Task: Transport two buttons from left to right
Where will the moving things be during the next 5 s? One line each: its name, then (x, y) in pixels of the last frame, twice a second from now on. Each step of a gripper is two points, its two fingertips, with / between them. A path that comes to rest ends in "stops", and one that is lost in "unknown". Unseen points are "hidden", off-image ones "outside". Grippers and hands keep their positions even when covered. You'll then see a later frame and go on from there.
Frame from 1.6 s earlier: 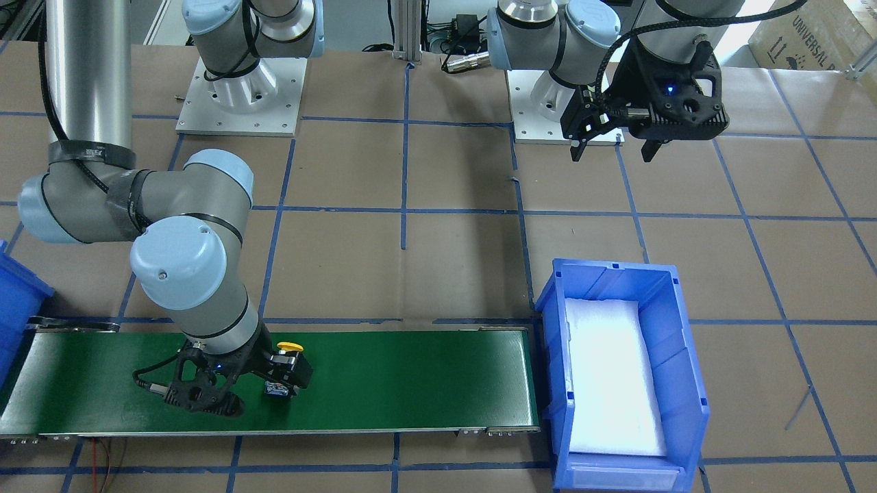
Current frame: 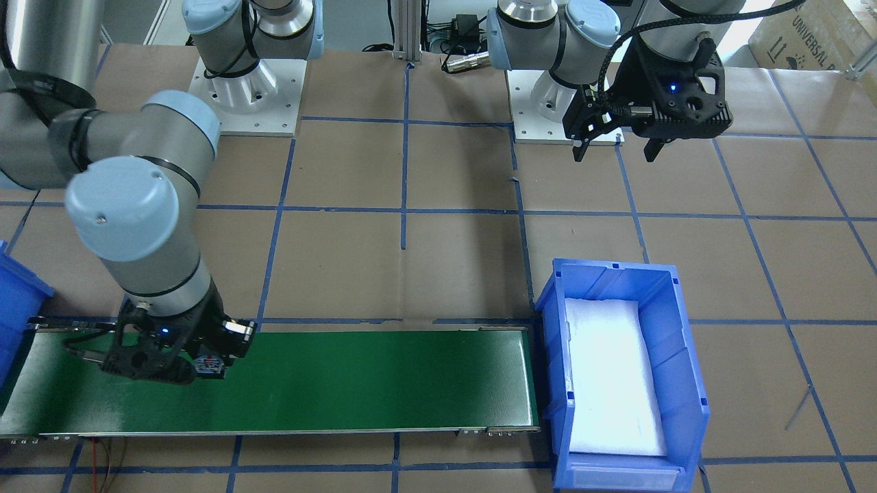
robot's right gripper: (218, 355)/(190, 351) (8, 305)/outside outside outside outside outside outside outside outside outside outside

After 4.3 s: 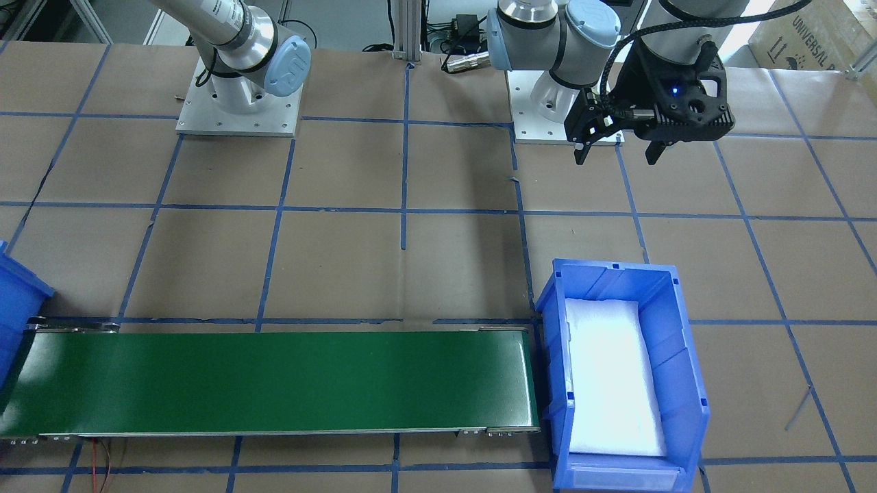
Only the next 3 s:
robot's right gripper: outside outside (14, 199)/outside (100, 186)/(10, 186) (197, 182)/(114, 178) (251, 184)/(174, 180) (251, 190)/(174, 189)

